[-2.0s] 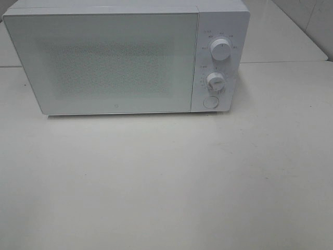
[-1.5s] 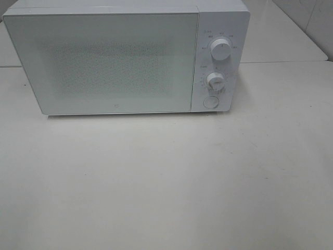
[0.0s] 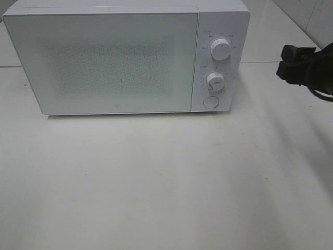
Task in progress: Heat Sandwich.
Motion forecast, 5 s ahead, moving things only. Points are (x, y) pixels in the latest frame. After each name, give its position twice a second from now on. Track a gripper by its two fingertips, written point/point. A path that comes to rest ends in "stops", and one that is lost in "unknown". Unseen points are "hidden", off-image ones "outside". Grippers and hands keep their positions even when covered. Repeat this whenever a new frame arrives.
black robot gripper: (286, 51)/(307, 52) (241, 80)/(255, 83) (222, 95)/(233, 99) (227, 88)/(232, 100) (234, 88)/(235, 115) (232, 105)/(233, 109) (226, 104)/(227, 108) (220, 103)/(221, 107) (212, 105)/(213, 108) (207, 102)/(208, 106) (208, 97)/(208, 101)

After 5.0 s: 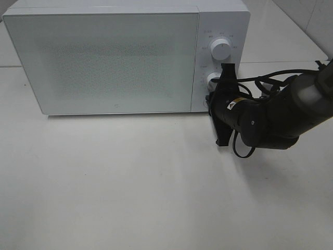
white microwave door: (107, 64) (107, 64) (107, 64) (99, 72) (81, 93) (62, 115) (54, 121) stops
black robot gripper: (208, 97)/(208, 101) (208, 98)/(208, 102) (208, 99)/(209, 103) (208, 100)/(209, 103) (208, 99)/(209, 103) (209, 99)/(209, 103) (209, 99)/(209, 103) (212, 94)/(212, 98) (216, 104)/(217, 107) (215, 106)/(220, 115) (212, 107)/(221, 121)

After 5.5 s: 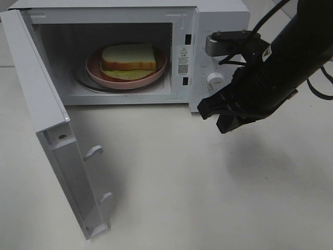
black robot gripper: (209, 107)/(223, 128) (224, 116)/(232, 118) (222, 82)/(227, 120) (223, 80)/(229, 120) (217, 85)/(220, 121) (195, 81)/(198, 114) (173, 76)/(176, 108) (152, 72)/(155, 102) (142, 69)/(144, 97) (131, 68)/(129, 93) (121, 68)/(116, 92)

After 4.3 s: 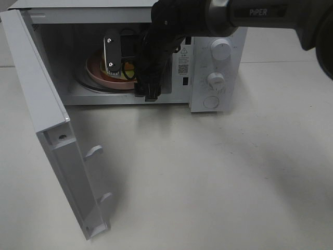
pink plate: (126, 68) (126, 67) (128, 64) (129, 61) (129, 60) (129, 60) (128, 62) (128, 66) (127, 71) (125, 75) (122, 75)
sandwich: (129, 62) (129, 61) (130, 56) (132, 52) (133, 52) (132, 55) (132, 58) (130, 63) (129, 67) (128, 70) (126, 70)
black robot gripper: (136, 68)/(137, 94) (122, 68)/(118, 92) (123, 70)/(118, 93) (126, 74)/(121, 93) (130, 76)/(128, 91) (134, 77)/(132, 89) (137, 79)/(135, 89) (138, 82)/(137, 92) (140, 85)/(140, 95) (143, 87)/(142, 97) (145, 87)/(145, 97)

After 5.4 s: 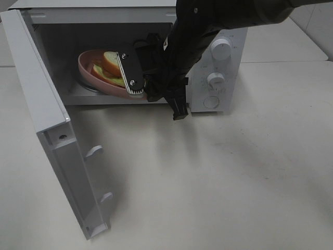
pink plate: (121, 74) (124, 76) (127, 79) (135, 74) (156, 77) (181, 90) (216, 114) (254, 127) (291, 133) (326, 138) (332, 141)
sandwich: (125, 70) (129, 71) (132, 74) (141, 69) (161, 72) (185, 85) (219, 107) (257, 120) (292, 126) (326, 130) hidden
black robot gripper: (149, 87)/(148, 98) (155, 87)/(152, 97) (163, 90)/(160, 99) (176, 88)/(173, 97) (199, 93)/(196, 103) (228, 107)/(225, 117) (267, 132)/(263, 144) (309, 147)/(304, 161) outside outside (332, 161)/(332, 173)

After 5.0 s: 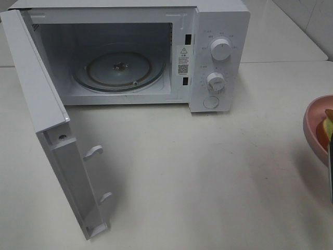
pink plate: (332, 141) (332, 124) (330, 128) hidden (332, 154) (332, 158) (332, 163) stops
sandwich: hidden (332, 117) hidden hidden (332, 148) (332, 153) (332, 158) stops
black robot gripper: (332, 161)/(332, 173) (332, 143)/(331, 155) (324, 148)/(320, 161) (330, 154)/(324, 166) (328, 160)/(320, 173) (323, 167)/(313, 178) (324, 167)/(308, 178) (326, 140)/(297, 160) (329, 112)/(305, 134) (332, 92)/(328, 110) outside

